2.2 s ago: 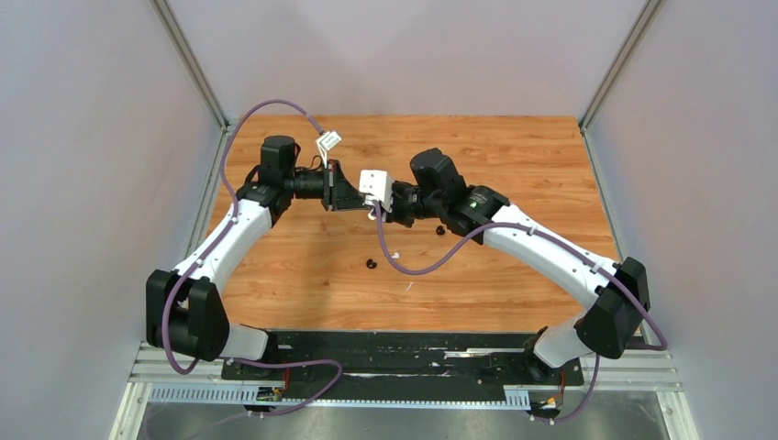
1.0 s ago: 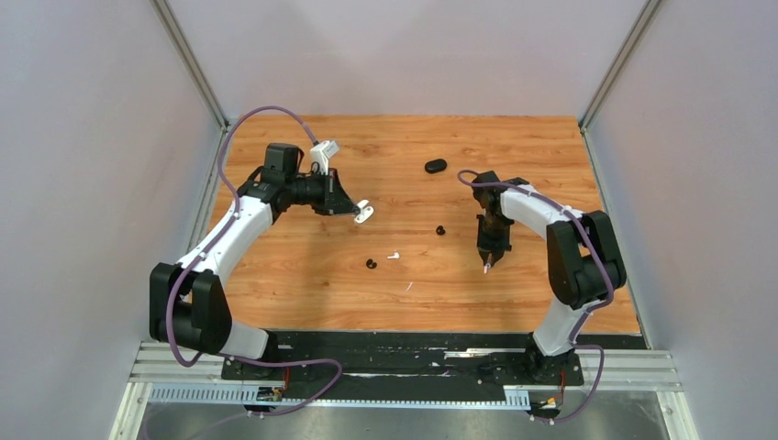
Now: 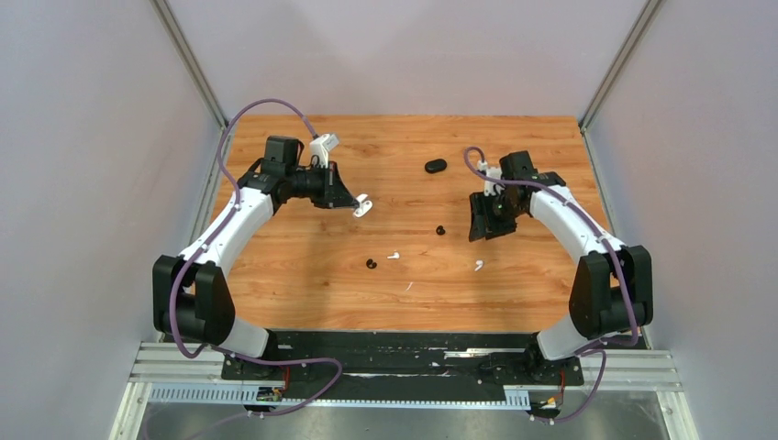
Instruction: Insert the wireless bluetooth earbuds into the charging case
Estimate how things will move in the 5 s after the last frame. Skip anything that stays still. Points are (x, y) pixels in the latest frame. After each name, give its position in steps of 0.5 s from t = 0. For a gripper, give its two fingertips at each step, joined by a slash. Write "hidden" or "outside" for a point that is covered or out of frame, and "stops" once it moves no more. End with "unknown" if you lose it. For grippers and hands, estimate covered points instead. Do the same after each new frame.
white charging case: (362, 205) (361, 205) (361, 206) (361, 208) (362, 208) (371, 209) (386, 206) stops
white earbud: (479, 264) (479, 264) (479, 264) (479, 265) (478, 267) hidden hidden hidden hidden hidden (396, 199)
robot's left gripper: (356, 203)/(356, 203) (355, 203)/(355, 203) (355, 203)/(355, 203) (355, 205)/(355, 205) (355, 206)/(355, 206) (366, 205)/(366, 205) (380, 202)/(380, 202) stops
robot's right gripper: (470, 240)/(483, 238) (469, 256)/(476, 253) (472, 259)/(479, 255) (475, 262)/(480, 259) (477, 264)/(479, 263) (429, 199)/(429, 196) (395, 203)/(396, 201) (394, 199)/(394, 197) (396, 201)/(396, 199) stops

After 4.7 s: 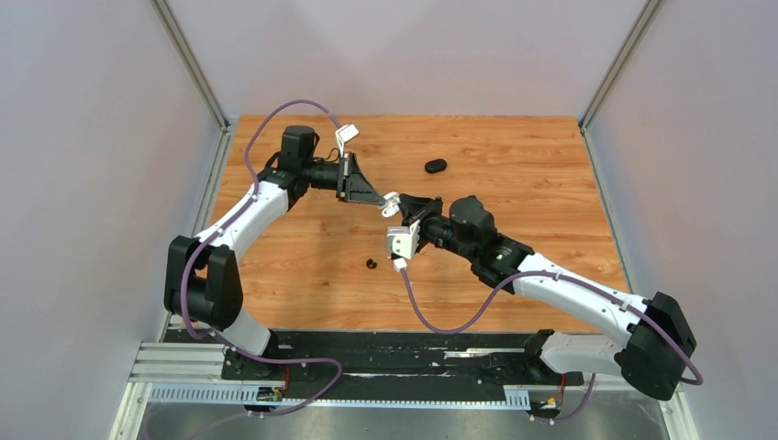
white charging case: (390, 204) (390, 203) (391, 207) (390, 205) (390, 207) (382, 207) (367, 205) (353, 205) (344, 207) stops
white earbud: hidden (396, 199) (396, 204) (394, 203) (393, 206) (385, 206) (371, 205) (357, 205) (349, 207) stops
robot's left gripper: (384, 201)/(384, 201) (385, 199)/(385, 199) (385, 201)/(385, 201) (385, 201)/(385, 201) (385, 201)/(385, 201) (385, 202)/(385, 202) (379, 202)/(379, 202) (346, 201)/(346, 201) (337, 203)/(337, 203) stops
robot's right gripper: (400, 202)/(400, 200) (400, 202)/(400, 199) (399, 209)/(399, 207) (397, 208)/(396, 207) (396, 209)/(394, 202) (402, 217)/(399, 202) (412, 210)/(418, 191) (427, 261)/(425, 251) (406, 250)/(399, 238) (402, 254)/(393, 245) (396, 262)/(391, 257)

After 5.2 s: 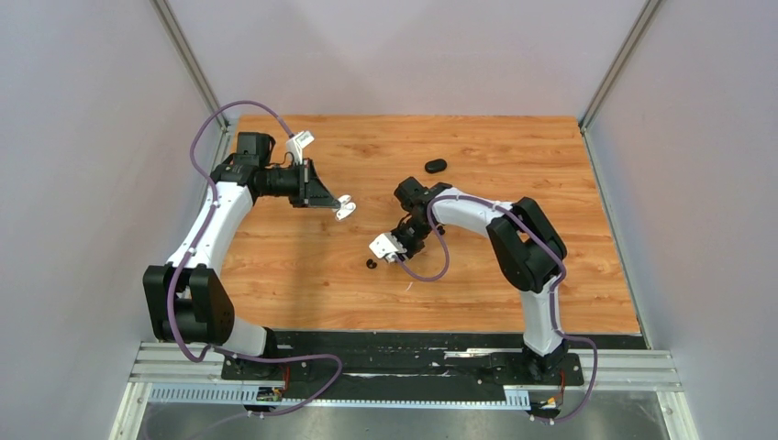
white charging case: (345, 208) (345, 205) (350, 211) (373, 220) (376, 220) (377, 220) (379, 222) stops
white earbud: (350, 208) (350, 205) (355, 213) (377, 221) hidden hidden hidden hidden hidden hidden hidden
white earbud: hidden hidden (385, 239) (382, 227) (373, 225) (373, 226) (375, 227) stops
robot's left gripper: (338, 203)/(338, 203) (338, 202)/(338, 202) (344, 209)/(344, 209) (368, 215)/(368, 215) (374, 213)/(374, 213) stops
robot's right gripper: (396, 262)/(391, 257) (394, 260)/(393, 259) (389, 242)/(389, 240) (384, 226)/(384, 225) (374, 224)/(374, 224) (373, 224)/(374, 224) (374, 225)/(375, 224) (378, 224)/(378, 224) stops

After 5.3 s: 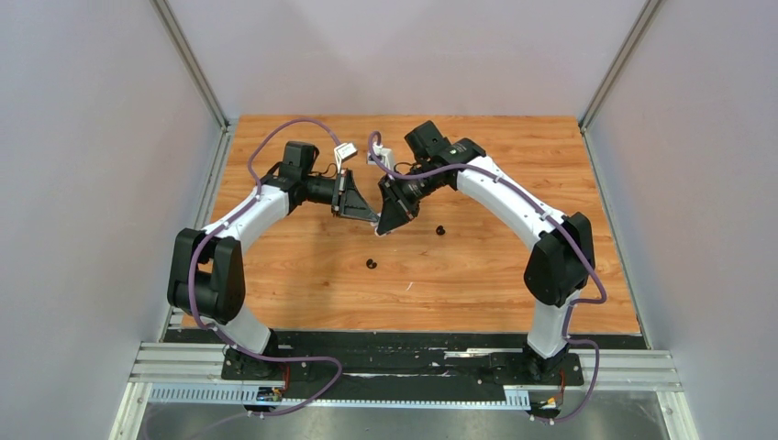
white charging case: (383, 226) (384, 226) (383, 227) (381, 228) (377, 228) (374, 219) (367, 209) (366, 209) (366, 209) (366, 208) hidden
white earbud: (378, 232) (381, 231) (381, 232) (378, 234) (373, 233) (371, 224) (366, 215) hidden hidden hidden hidden
robot's left gripper: (378, 218)/(378, 218) (378, 220)/(378, 220) (379, 222)/(379, 222) (378, 223)/(378, 223) (377, 223)/(377, 223) (374, 220)/(374, 220) (364, 202)/(364, 202) (363, 201)/(363, 201) (364, 201)/(364, 201) (365, 200)/(365, 200) (372, 205)/(372, 205)
robot's right gripper: (380, 231)/(381, 230) (380, 221)/(385, 217) (387, 223)/(396, 205) (380, 236)/(392, 210) (379, 238)/(392, 214) (376, 218)/(397, 198) (371, 216)/(384, 207) (361, 211)/(373, 204) (362, 212)/(366, 209) (364, 212)/(366, 209) (372, 222)/(372, 218)

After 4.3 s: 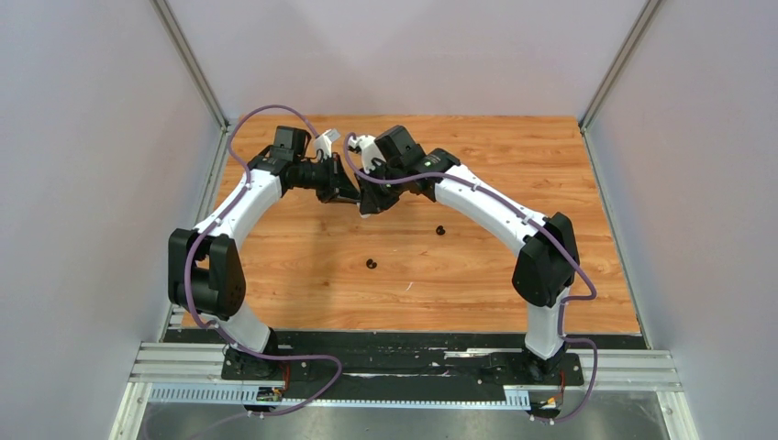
white charging case: (366, 208) hidden hidden hidden hidden (383, 222) stops
robot's left gripper: (364, 200)/(364, 200) (369, 202)/(369, 202) (374, 207)/(374, 207) (378, 208)/(378, 208) (380, 206)/(380, 206) (380, 214)/(380, 214) (378, 217)/(378, 217) stops
robot's right gripper: (363, 211)/(366, 209) (368, 217)/(369, 214) (375, 224)/(375, 220) (377, 227)/(374, 214) (381, 234)/(377, 207) (381, 214)/(395, 174) (376, 232)/(392, 207) (378, 229)/(392, 212) (385, 222)/(401, 205) (400, 241)/(407, 218) (392, 237)/(393, 227)

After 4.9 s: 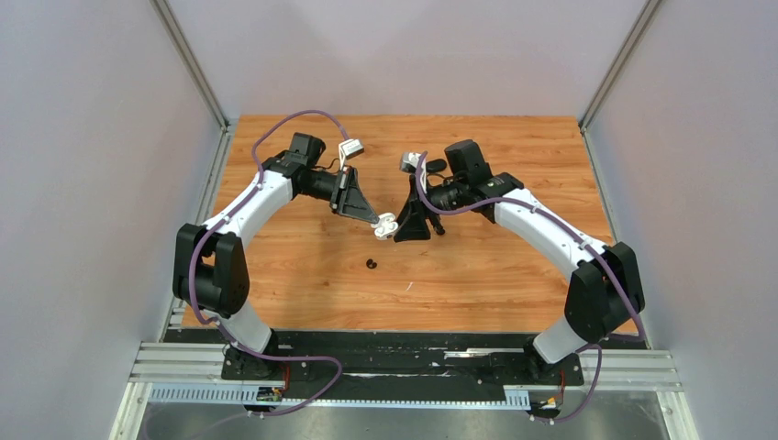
white charging case: (385, 226) (382, 226) (382, 225) (434, 229) (479, 231) stops
black charging case: (435, 165) (435, 165) (435, 165) (435, 165) (435, 165) (435, 165) (435, 165) (436, 166) (435, 169) (427, 173) (416, 179)
robot's left gripper: (379, 220)/(379, 220) (377, 220)/(377, 220) (379, 221)/(380, 222) (365, 212)/(375, 214) (359, 219)/(371, 220) (350, 214)/(365, 217) (342, 196)/(355, 208) (336, 205)/(348, 218) (335, 205)/(347, 216) (343, 196)/(354, 208) (372, 181)/(376, 214)
robot's right gripper: (393, 239)/(395, 225) (390, 235)/(391, 233) (390, 228)/(391, 227) (433, 233)/(435, 233) (480, 238)/(483, 240) (508, 197)/(523, 204) (450, 158)/(462, 144) (435, 174)/(440, 151) (432, 176)/(436, 157) (436, 186)/(438, 178) (420, 185)/(419, 183)

